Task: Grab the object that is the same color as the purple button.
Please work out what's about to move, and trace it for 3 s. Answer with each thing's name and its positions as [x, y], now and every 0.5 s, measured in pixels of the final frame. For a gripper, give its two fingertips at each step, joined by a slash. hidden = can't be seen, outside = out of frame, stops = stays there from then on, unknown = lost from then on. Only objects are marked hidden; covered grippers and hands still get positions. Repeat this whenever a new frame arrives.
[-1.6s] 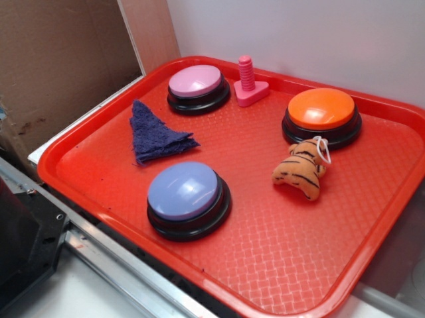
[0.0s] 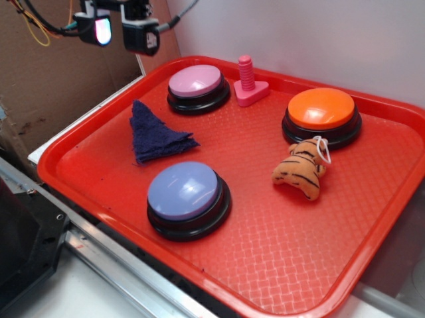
dark purple cloth: [156, 136] [156, 136] [156, 136] [156, 136] [156, 137] [152, 134] [140, 123]
robot's right gripper: [109, 45]/[148, 54] [111, 76]/[147, 86] [103, 101]/[139, 110] [127, 119]/[158, 127] [137, 121]/[152, 125] [138, 125]/[148, 127] [113, 71]/[125, 72]

